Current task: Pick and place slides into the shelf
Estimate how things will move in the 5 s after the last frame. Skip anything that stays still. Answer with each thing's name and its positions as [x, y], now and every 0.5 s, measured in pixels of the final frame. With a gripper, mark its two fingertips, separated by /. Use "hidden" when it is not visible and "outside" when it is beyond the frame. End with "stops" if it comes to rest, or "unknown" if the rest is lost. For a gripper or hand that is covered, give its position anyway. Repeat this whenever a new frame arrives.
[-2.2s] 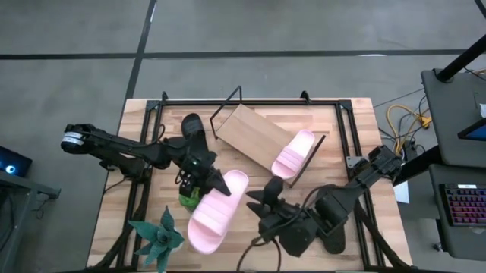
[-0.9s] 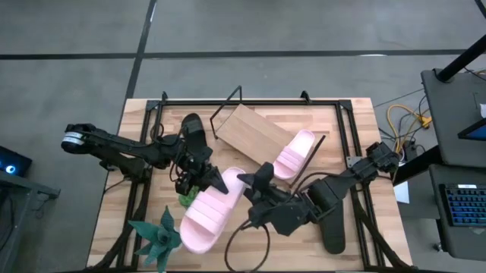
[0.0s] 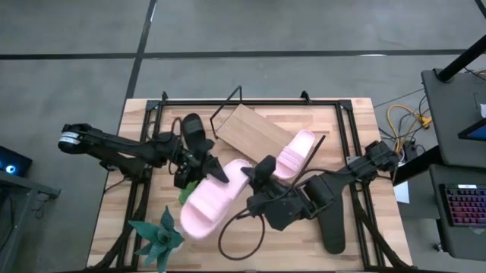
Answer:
pink slide: [216, 199] [232, 187] [240, 180] [247, 173] [251, 168] [253, 167] [254, 165] [255, 155] [258, 148] [263, 143] [269, 138]
robot's left gripper: [226, 181]/[225, 191] [214, 172]/[208, 188] [209, 174]/[202, 190] [222, 164]/[220, 179] [239, 162]/[236, 175] [244, 159]/[242, 167] [243, 162]/[243, 162] [238, 151]/[238, 151] [249, 144]/[249, 144] [263, 138]/[263, 138] [265, 139]/[265, 139]
robot's right gripper: [243, 170]/[243, 167] [258, 158]/[258, 156] [275, 148]/[275, 146] [279, 154]/[279, 152] [278, 156]/[278, 154] [278, 156]/[278, 154] [277, 156]/[278, 153] [285, 151]/[290, 140] [293, 144]/[300, 134] stops

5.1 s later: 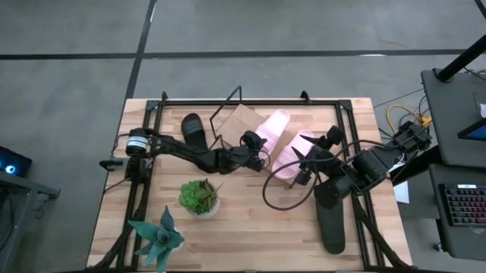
robot's left gripper: [266, 140]/[266, 140] [267, 144]/[267, 144] [267, 147]/[267, 147] [269, 151]/[269, 152] [269, 148]/[268, 158] [262, 163]/[258, 177] [236, 159]/[231, 177] [228, 158]/[224, 175] [230, 151]/[227, 169] [216, 119]/[221, 135] [206, 109]/[212, 122]
robot's right gripper: [292, 146]/[300, 136] [292, 146]/[300, 136] [292, 146]/[300, 136] [292, 146]/[300, 136] [292, 146]/[299, 136] [292, 147]/[299, 137] [293, 153]/[300, 143] [307, 187]/[314, 176] [314, 199]/[319, 188] [317, 197]/[322, 186] [311, 189]/[318, 178]

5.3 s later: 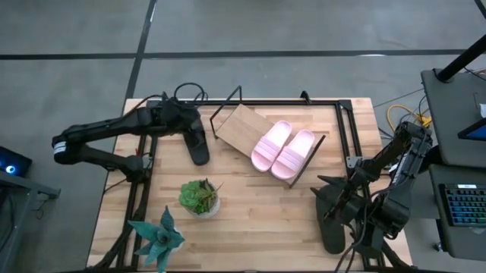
black slide: [195, 139] [195, 139] [195, 139] [194, 138] [192, 138] [191, 137] [189, 130] [189, 121] [208, 118] [232, 117] [243, 117]
robot's left gripper: [194, 114]/[201, 125] [191, 124]/[196, 136] [190, 123]/[193, 135] [189, 122]/[193, 133] [189, 122]/[192, 133] [190, 124]/[190, 125] [183, 112]/[183, 112] [184, 102]/[184, 102] [219, 93]/[219, 93] [244, 97]/[244, 97] [249, 99]/[249, 99]
robot's right gripper: [310, 187]/[317, 177] [310, 187]/[317, 177] [310, 187]/[316, 177] [310, 187]/[316, 177] [310, 187]/[316, 177] [310, 187]/[316, 177] [313, 183]/[319, 172] [315, 179]/[322, 168] stops

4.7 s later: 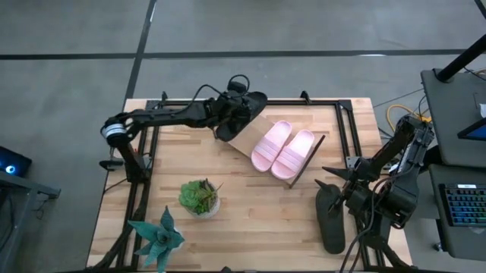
robot's left gripper: [247, 98]/[247, 98] [247, 102]/[247, 102] [243, 104]/[243, 104] [239, 106]/[239, 106] [239, 104]/[238, 106] [241, 103]/[240, 115] [248, 113]/[247, 125] [250, 123]/[249, 126] [250, 136]/[250, 136] [250, 164]/[250, 164] [262, 205]/[262, 205]
robot's right gripper: [315, 179]/[321, 168] [315, 179]/[321, 168] [315, 179]/[321, 168] [315, 179]/[321, 169] [315, 179]/[321, 168] [315, 179]/[321, 168] [315, 179]/[321, 168] [315, 179]/[321, 168] [314, 184]/[319, 172] [317, 200]/[319, 188] [318, 202]/[321, 192]

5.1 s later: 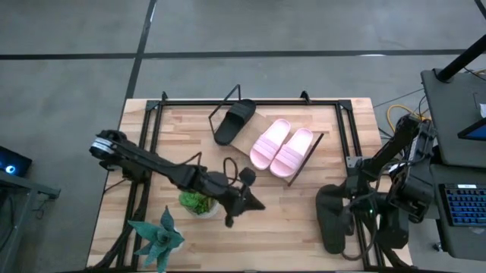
robot's left gripper: [265, 206]/[265, 206] [262, 181]/[262, 181] [241, 163]/[241, 163] [233, 161]/[233, 161] [232, 163]/[232, 163] stops
robot's right gripper: [319, 203]/[321, 193] [320, 216]/[326, 209] [314, 235]/[323, 230] [319, 247]/[329, 243] [317, 248]/[326, 245] [321, 250]/[325, 248] [321, 251]/[327, 247] [323, 239]/[330, 235] [324, 235]/[330, 231] stops

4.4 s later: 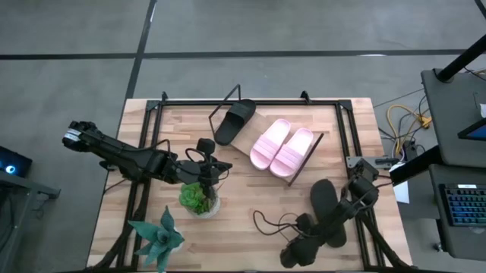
black slide: [328, 212] [330, 211] [334, 207] [337, 204] [338, 203] [330, 215] [311, 235] [312, 257] stops
robot's left gripper: [232, 164]/[232, 164] [231, 165]/[231, 165] [231, 165]/[231, 165] [232, 168]/[232, 168] [232, 170]/[232, 170] [232, 170]/[232, 170] [232, 170]/[232, 170] [232, 170]/[232, 170] [233, 178]/[233, 178] [233, 203]/[232, 204] [241, 198]/[235, 209]
robot's right gripper: [321, 232]/[327, 228] [320, 235]/[329, 229] [329, 227]/[337, 222] [333, 224]/[339, 221] [340, 223]/[342, 222] [334, 223]/[334, 223] [320, 215]/[320, 215] [319, 214]/[319, 213] [319, 210]/[319, 210] [317, 215]/[317, 215] [313, 227]/[314, 225]

